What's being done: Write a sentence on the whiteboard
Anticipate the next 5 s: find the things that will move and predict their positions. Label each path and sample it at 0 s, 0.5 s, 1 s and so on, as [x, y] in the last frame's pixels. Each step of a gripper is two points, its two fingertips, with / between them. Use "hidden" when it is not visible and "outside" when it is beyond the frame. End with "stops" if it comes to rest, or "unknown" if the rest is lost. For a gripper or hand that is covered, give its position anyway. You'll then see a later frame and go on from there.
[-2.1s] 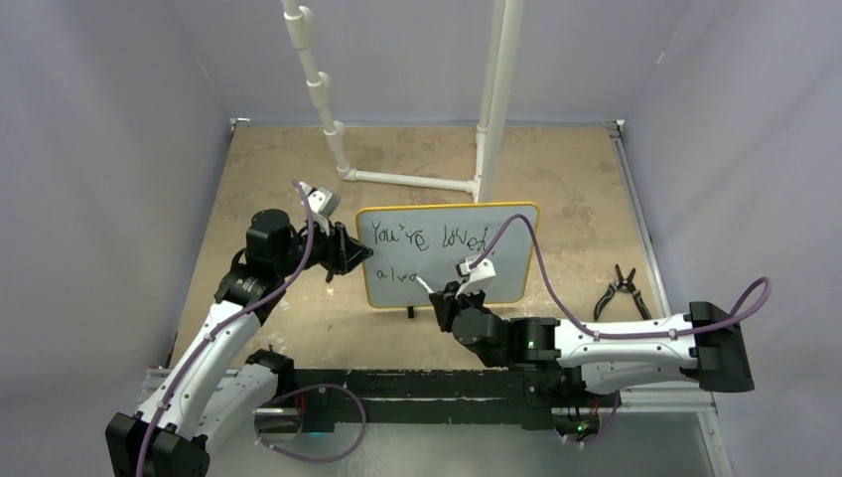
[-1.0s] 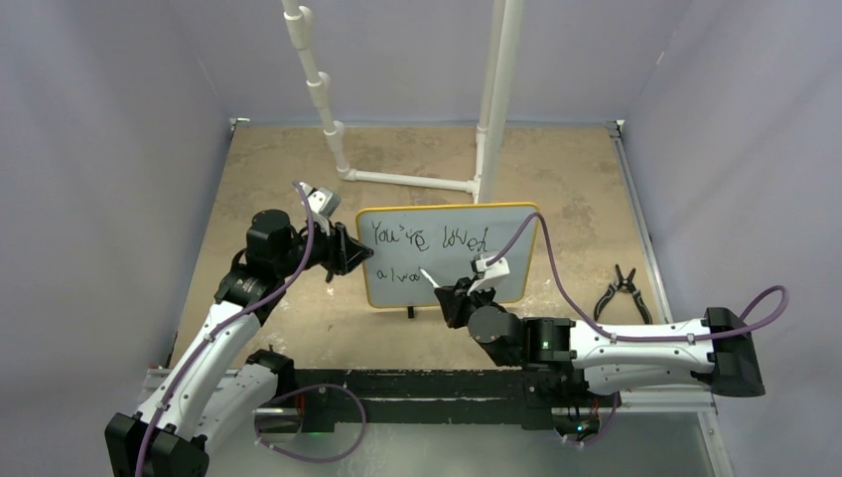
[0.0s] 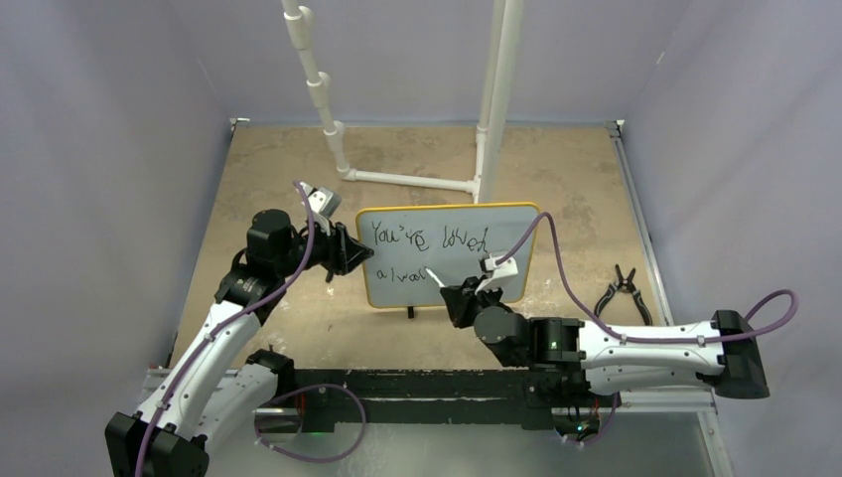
white marker pen: [441, 285] [439, 295] [436, 295] [440, 289] [450, 293] [451, 294] [451, 298] [448, 299] [444, 289] [456, 298] [458, 298]
robot's right gripper: [444, 287]/[447, 287] [441, 294]/[444, 294] [428, 298]/[431, 297] [442, 290]/[445, 289] [453, 294]/[457, 293] [449, 293]/[452, 292] [451, 298]/[455, 298] [449, 299]/[453, 298] [447, 290]/[450, 290] [459, 300]/[462, 300] [461, 300]/[465, 299]

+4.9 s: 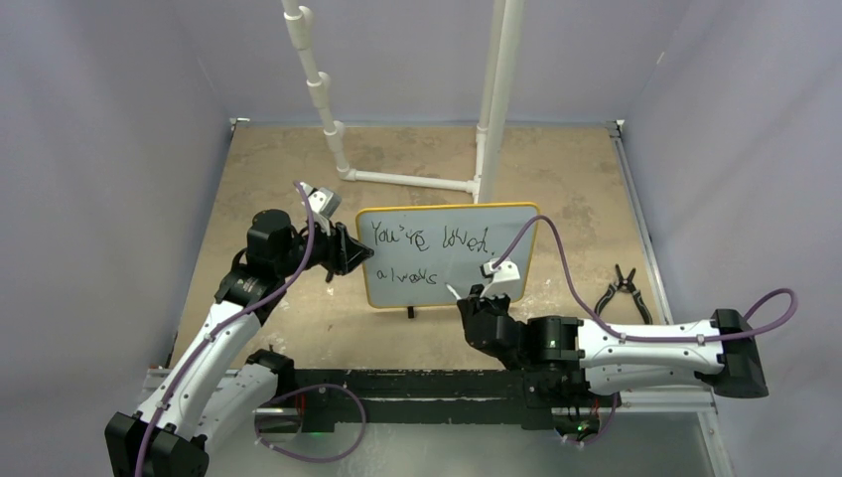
white marker pen: [460, 299] [453, 294] [438, 238] [434, 193] [432, 198] [431, 201] [420, 205] [385, 223] [372, 228] [359, 233] [357, 234]
black marker cap: [329, 275] [329, 275] [329, 275] [329, 275] [329, 275] [329, 274] [325, 255] [314, 207] [319, 206] stops
robot's left gripper: [362, 243]/[372, 250] [357, 241]/[368, 248] [314, 235]/[331, 235] [325, 262]/[340, 261] [325, 265]/[337, 266] [331, 266]/[336, 266] [325, 244]/[330, 243] [304, 194]/[308, 191] [313, 194]/[316, 191] stops
robot's right gripper: [461, 299]/[464, 299] [455, 296]/[458, 295] [441, 256]/[444, 254] [438, 200]/[441, 198] [444, 208]/[447, 206] [441, 210]/[444, 207] [431, 214]/[434, 211] [390, 237]/[392, 234] [367, 244]/[370, 241] stops

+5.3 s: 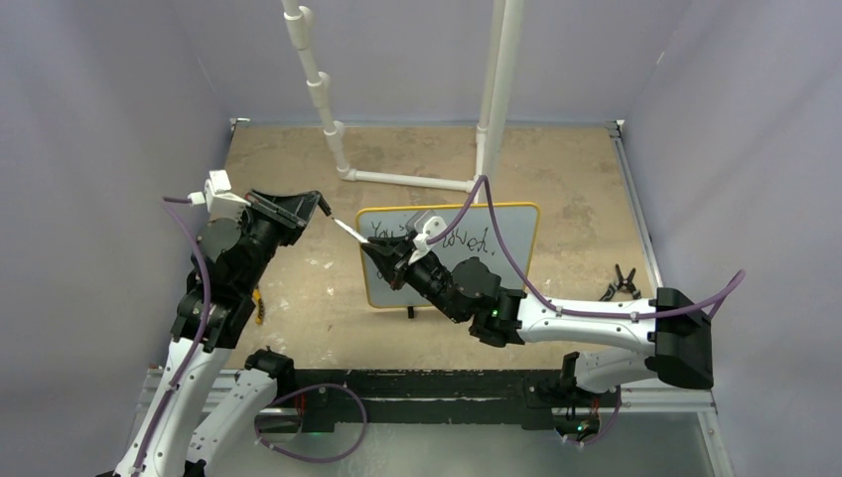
white marker pen: [357, 235] [357, 235] [357, 235] [351, 230] [349, 225] [351, 217] [365, 206] [387, 199] [381, 215] [379, 220] [375, 221]
black marker cap: [324, 206] [324, 206] [326, 208] [325, 205] [326, 201] [332, 193] [347, 182] [366, 177] [358, 196] [355, 202] [353, 202]
robot's left gripper: [315, 194]/[317, 192] [316, 195]/[318, 192] [318, 197]/[320, 195] [318, 198]/[320, 195] [316, 192]/[317, 189] [324, 188]/[325, 186] [323, 185]/[337, 179] [332, 169]/[354, 178] [351, 175]/[364, 186] [356, 183]/[363, 189] [358, 186]/[359, 187]
robot's right gripper: [363, 242]/[366, 240] [363, 242]/[366, 239] [364, 240]/[367, 238] [359, 237]/[362, 234] [355, 229]/[358, 227] [353, 223]/[357, 221] [366, 205]/[369, 204] [397, 211]/[400, 208] [388, 226]/[391, 223] stops

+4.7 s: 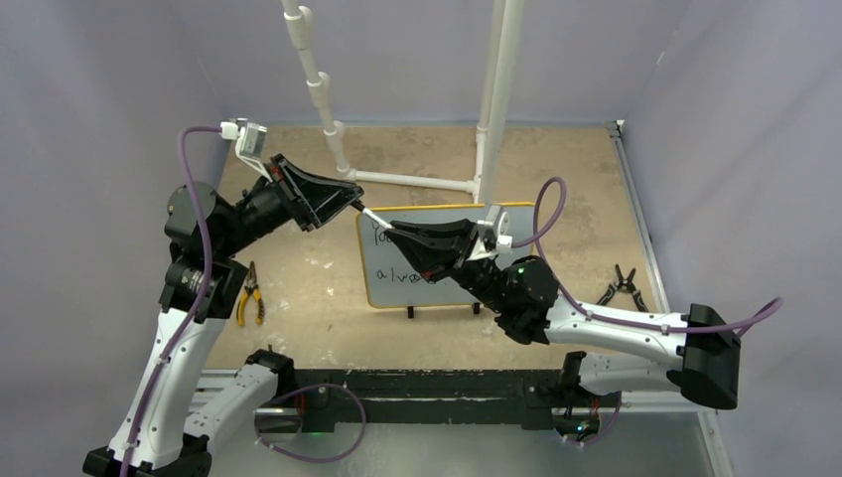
white marker pen: [379, 220] [374, 221] [369, 226] [366, 229] [365, 228] [368, 211] [366, 202] [363, 195] [355, 182] [331, 215] [326, 271]
black marker cap: [355, 202] [351, 203] [346, 208] [343, 212] [343, 210] [350, 194] [351, 184] [346, 177] [337, 157] [327, 188] [329, 251]
robot's left gripper: [358, 184]/[361, 187] [356, 187]/[358, 188] [352, 194]/[354, 196] [350, 198]/[352, 200] [349, 202]/[352, 204] [346, 200]/[355, 207] [356, 193]/[370, 208] [372, 195]/[375, 198] [359, 154]/[362, 154] [334, 211]/[337, 211] [318, 263]/[336, 264]
robot's right gripper: [387, 226]/[389, 223] [382, 227]/[384, 223] [375, 229]/[377, 226] [372, 232]/[374, 229] [369, 234]/[371, 231] [369, 232]/[370, 229] [381, 215]/[383, 212] [370, 215]/[373, 212] [385, 222]/[419, 188] [467, 182]/[513, 170] [538, 150]/[585, 156]

